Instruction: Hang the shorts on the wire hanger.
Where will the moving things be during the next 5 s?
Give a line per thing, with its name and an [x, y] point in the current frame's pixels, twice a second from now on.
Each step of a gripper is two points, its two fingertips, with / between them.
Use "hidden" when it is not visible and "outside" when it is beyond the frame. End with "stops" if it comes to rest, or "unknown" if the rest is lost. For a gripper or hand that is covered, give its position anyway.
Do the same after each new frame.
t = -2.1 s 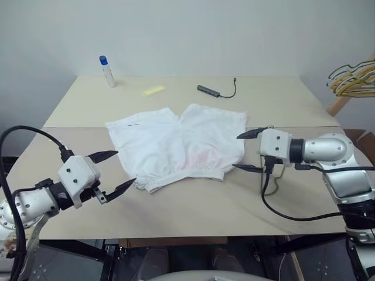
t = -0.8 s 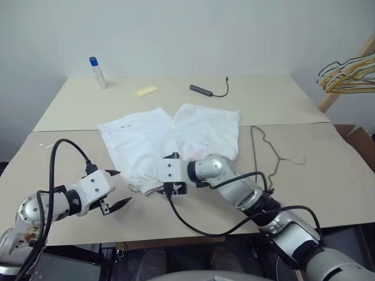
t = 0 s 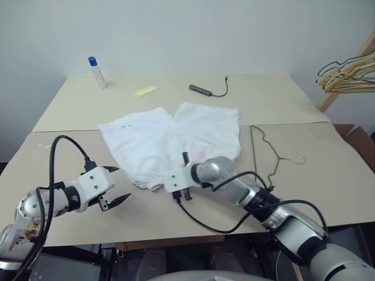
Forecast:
white shorts: [171, 144] [191, 146] [191, 146] [191, 146] [191, 146] [191, 146] [182, 141] [166, 155] [155, 168] [155, 172] [152, 175]
green wire hanger: [269, 158] [264, 156] [264, 156] [264, 156] [264, 156] [264, 156] [257, 153] [260, 154] [264, 156] [262, 155] [257, 153]
left gripper: [120, 169]/[131, 193] [122, 164]/[133, 190] [119, 162]/[128, 186] [115, 154]/[121, 176] [121, 150]/[125, 166] [124, 159]/[125, 163] [112, 170]/[113, 173] [100, 203]/[101, 206] [95, 229]/[95, 234] [106, 206]/[107, 225] [127, 163]/[132, 196]
right gripper: [163, 179]/[164, 184] [225, 173]/[227, 177] [220, 173]/[223, 191] [208, 176]/[204, 195] [209, 184]/[207, 188] [208, 183]/[206, 187] [202, 172]/[201, 175] [204, 180]/[204, 184] [210, 189]/[211, 194] [221, 171]/[217, 182] [232, 146]/[221, 162]

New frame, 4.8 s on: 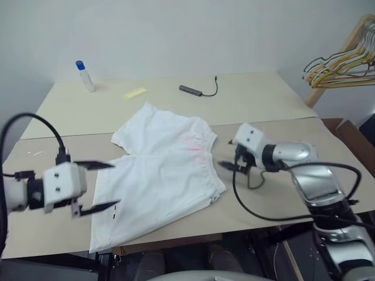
white shorts: [155, 174] [147, 176] [142, 178] [141, 179] [143, 178] [145, 176] [148, 175] stops
green wire hanger: [261, 155] [251, 151] [246, 150] [243, 149] [217, 125] [178, 103] [162, 101] [150, 99] [138, 98] [134, 95] [132, 91]
left gripper: [115, 166]/[121, 201] [144, 157]/[150, 190] [152, 155]/[158, 187] [151, 153]/[158, 184] [154, 140]/[166, 157] [154, 120]/[166, 120] [151, 107]/[154, 106] [136, 104]/[139, 105] [121, 101]/[124, 104] [116, 99]/[118, 101] [113, 95]/[116, 97]
right gripper: [229, 143]/[217, 163] [238, 150]/[227, 160] [237, 156]/[229, 160] [237, 159]/[233, 161] [220, 143]/[217, 145] [192, 133]/[190, 135] [186, 135]/[184, 139] [199, 134]/[195, 146] [212, 133]/[206, 153] [203, 144]/[201, 156] [193, 149]/[191, 158]

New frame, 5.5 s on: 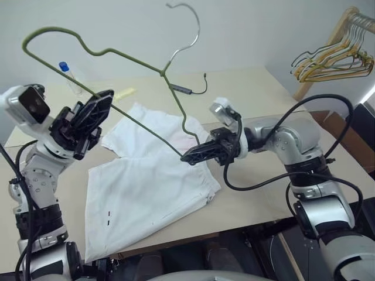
white shorts: [148, 175] [150, 174] [147, 176] [146, 176] [146, 176] [145, 176] [146, 176] [147, 176] [152, 172] [158, 165] [161, 160]
green wire hanger: [130, 87] [186, 95] [233, 141] [244, 160] [240, 160] [235, 163] [231, 157] [223, 152] [216, 141] [207, 119] [191, 104]
left gripper: [111, 90]/[114, 93] [139, 138]/[148, 154] [153, 160]/[158, 186] [154, 164]/[159, 191] [154, 165]/[158, 191] [152, 166]/[156, 192] [151, 166]/[156, 192] [152, 167]/[157, 193] [150, 163]/[157, 189] [146, 142]/[155, 169] [138, 105]/[151, 135]
right gripper: [182, 155]/[180, 159] [208, 153]/[206, 156] [247, 179]/[246, 182] [257, 192]/[255, 196] [253, 193]/[251, 196] [253, 199]/[251, 202] [250, 191]/[248, 194] [245, 184]/[243, 187] [238, 172]/[236, 175] [232, 154]/[230, 156] [223, 140]/[221, 143]

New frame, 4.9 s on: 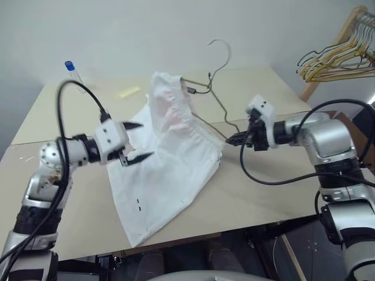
white shorts: [162, 159] [156, 166] [152, 170] [151, 172] [149, 172] [148, 173] [146, 174] [152, 172] [158, 170] [163, 167] [166, 165]
green wire hanger: [199, 102] [168, 121] [158, 130] [155, 133] [154, 122] [154, 115] [154, 116] [154, 122] [155, 129] stops
left gripper: [144, 125]/[154, 153] [124, 90]/[132, 122] [130, 111]/[130, 134] [129, 125]/[131, 139] [123, 121]/[130, 130] [121, 117]/[129, 126] [122, 118]/[130, 126] [122, 122]/[129, 131] [121, 126]/[128, 135] [122, 127]/[129, 136] [124, 126]/[131, 135]
right gripper: [227, 139]/[225, 142] [207, 148]/[205, 150] [201, 152]/[199, 155] [199, 152]/[198, 155] [212, 132]/[204, 146] [236, 121]/[222, 135] [196, 155]/[191, 159] [206, 150]/[202, 154] [216, 145]/[213, 148] [211, 136]/[209, 140] [201, 124]/[198, 130]

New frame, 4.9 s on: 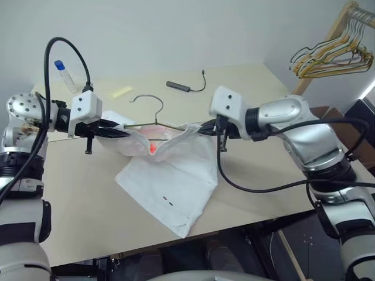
white shorts: [166, 165] [166, 165] [166, 166] [166, 166] [171, 164] [201, 156] [268, 148] [318, 142] [336, 148] stops
green wire hanger: [156, 129] [156, 129] [156, 129] [156, 128] [166, 123] [219, 112] [315, 108] [366, 100] hidden hidden hidden
left gripper: [124, 126]/[131, 135] [124, 127]/[131, 135] [124, 127]/[131, 136] [127, 121]/[133, 135] [130, 101]/[135, 127] [123, 78]/[137, 109] [146, 85]/[158, 117] [156, 86]/[167, 120] [157, 88]/[168, 123] [157, 90]/[169, 125] [158, 92]/[170, 128]
right gripper: [200, 126]/[197, 132] [198, 124]/[193, 133] [193, 124]/[188, 138] [193, 126]/[185, 137] [201, 128]/[193, 136] [246, 126]/[240, 130] [325, 123]/[320, 127] [366, 115]/[362, 119] outside outside outside

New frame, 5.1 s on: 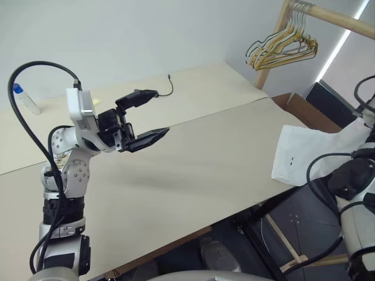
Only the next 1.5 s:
white shorts: [337, 150] [338, 152] [347, 164] [362, 181]
left gripper: [158, 93]/[170, 128] [157, 92]/[169, 128] [141, 107]/[156, 138] [116, 132]/[136, 154]

